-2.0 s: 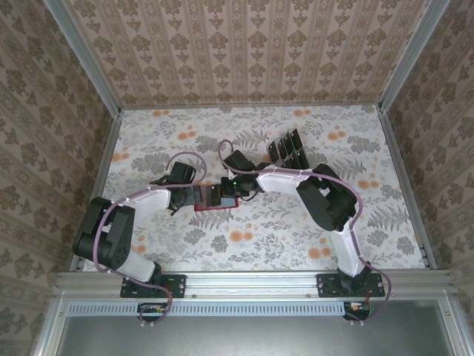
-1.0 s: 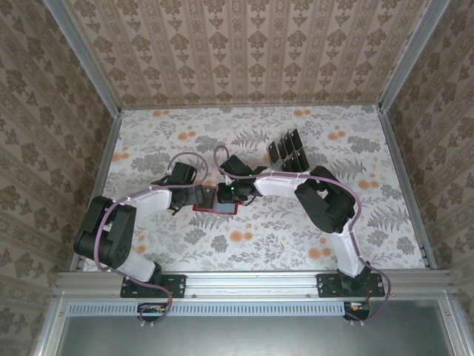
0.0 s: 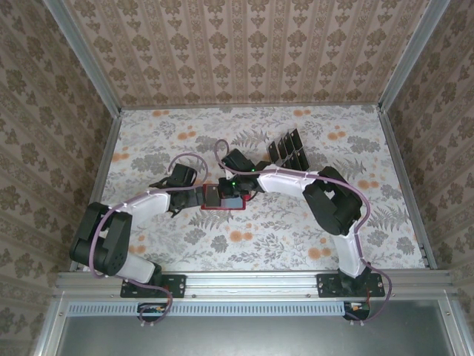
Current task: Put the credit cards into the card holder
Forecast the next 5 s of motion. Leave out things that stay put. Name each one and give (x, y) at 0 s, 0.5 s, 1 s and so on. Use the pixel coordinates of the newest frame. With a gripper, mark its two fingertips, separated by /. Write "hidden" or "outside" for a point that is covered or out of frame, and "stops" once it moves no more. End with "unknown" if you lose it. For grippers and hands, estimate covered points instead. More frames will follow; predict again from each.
robot's left gripper: (173, 201)/(198, 197) (174, 202)/(198, 198) (174, 202)/(198, 199) (173, 203)/(198, 199) (168, 195)/(193, 189) (179, 193)/(205, 189) (185, 194)/(210, 191) (193, 199)/(218, 198) stops
robot's right gripper: (220, 194)/(221, 194) (222, 199)/(222, 199) (219, 199)/(220, 199) (217, 198)/(217, 198) (216, 187)/(226, 187) (225, 185)/(236, 184) (222, 190)/(232, 189) (218, 190)/(228, 190) (218, 190)/(228, 189) (218, 189)/(228, 189) (221, 189)/(232, 191)

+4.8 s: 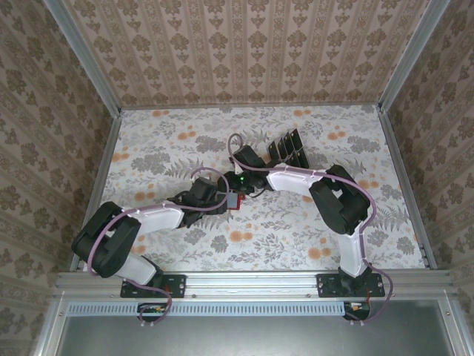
robot's left gripper: (196, 201)/(220, 200) (196, 201)/(220, 200) (196, 200)/(220, 200) (196, 200)/(220, 200) (183, 196)/(208, 193) (178, 200)/(203, 197) (183, 201)/(207, 198) stops
robot's right gripper: (220, 188)/(231, 189) (219, 188)/(230, 190) (220, 189)/(231, 192) (215, 187)/(226, 191) (212, 186)/(223, 191) (209, 188)/(220, 192) (205, 185)/(216, 189) (203, 187)/(214, 191) (205, 185)/(216, 189) (216, 186)/(227, 189) (215, 188)/(226, 191)

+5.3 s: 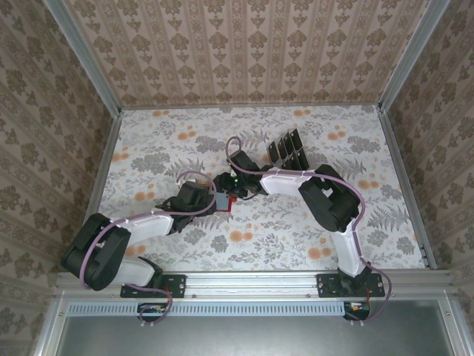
red card holder: (210, 198) (209, 198) (209, 198) (209, 198) (209, 198) (209, 198) (211, 199) (219, 201) (222, 200) (224, 199) (226, 199)
black credit card: hidden hidden (199, 197) (199, 197) (199, 197) (199, 197) (201, 197) (208, 199) (211, 199) (213, 198) (215, 198)
robot's left gripper: (185, 203)/(209, 200) (185, 203)/(209, 200) (169, 198)/(194, 191) (163, 203)/(188, 195) (163, 204)/(187, 196) (162, 199)/(186, 190) (163, 197)/(187, 189) (167, 198)/(192, 190) (175, 197)/(200, 192) (175, 185)/(200, 179) (175, 179)/(201, 175)
robot's right gripper: (215, 188)/(226, 191) (210, 188)/(220, 191) (201, 184)/(212, 187) (186, 186)/(197, 189) (188, 188)/(199, 190) (197, 187)/(207, 188) (210, 198)/(219, 198) (218, 201)/(226, 200) (229, 179)/(238, 178) (258, 150)/(270, 149) (269, 147)/(279, 145)

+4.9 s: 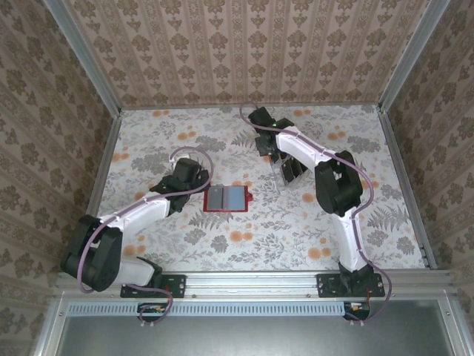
black credit card: (273, 154) (273, 153) (273, 152) (272, 152) (271, 152) (269, 149) (267, 145) (249, 166) (232, 187) (234, 196) (236, 195)
robot's left gripper: (176, 179)/(201, 175) (175, 179)/(201, 175) (175, 179)/(201, 175) (175, 180)/(201, 176) (176, 180)/(201, 176) (176, 181)/(202, 177) (175, 183)/(201, 180) (178, 187)/(203, 184) (179, 191)/(205, 188) (181, 192)/(206, 189) (187, 193)/(211, 190)
robot's right gripper: (267, 149)/(278, 146) (269, 148)/(278, 145) (268, 150)/(276, 149) (270, 150)/(275, 149) (271, 149)/(274, 148) (271, 148)/(271, 148) (267, 137)/(267, 137) (236, 172)/(236, 172) (231, 186)/(232, 186) (238, 193)/(239, 193) (241, 190)/(241, 190)

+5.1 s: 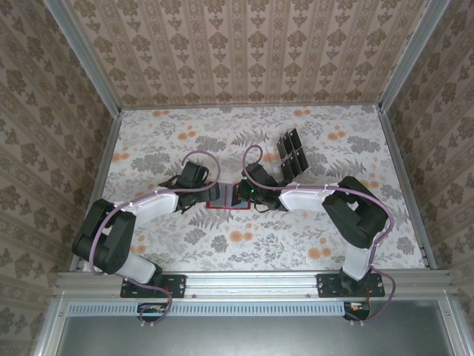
black credit card: (236, 195) (236, 195) (238, 194) (234, 190) (230, 189) (230, 190) (230, 192) (229, 193) (228, 194) (226, 195) (224, 197)
robot's left gripper: (188, 192)/(213, 190) (191, 194)/(215, 193) (189, 195)/(213, 193) (188, 196)/(213, 193) (188, 196)/(212, 194) (188, 196)/(212, 194) (188, 196)/(212, 194) (188, 196)/(212, 194) (188, 196)/(212, 194) (187, 196)/(211, 194) (172, 194)/(197, 188)
robot's right gripper: (241, 190)/(241, 190) (242, 191)/(242, 191) (242, 189)/(243, 190) (238, 187)/(238, 188) (234, 186)/(235, 186) (233, 188)/(234, 188) (234, 190)/(234, 190) (233, 191)/(233, 191) (232, 192)/(232, 192) (225, 192)/(227, 194) (221, 192)/(233, 195)

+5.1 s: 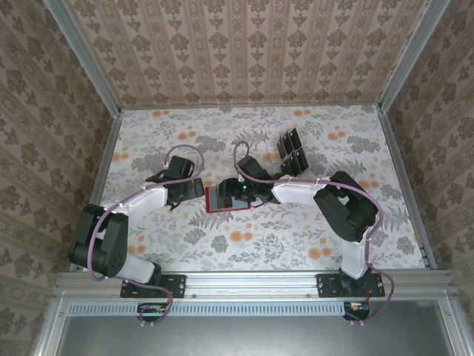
black credit card: (224, 197) (224, 197) (224, 197) (221, 199) (217, 200) stops
robot's left gripper: (172, 195)/(197, 189) (175, 200)/(199, 195) (177, 202)/(202, 198) stops
robot's right gripper: (221, 191)/(234, 194) (230, 189)/(232, 189) (233, 194)/(234, 194) (229, 195)/(230, 195) (223, 197)/(223, 197) (228, 199)/(229, 199) (234, 197)/(235, 197) (228, 198)/(229, 198) (227, 201)/(227, 201) (223, 200)/(223, 200) (221, 200)/(222, 200)

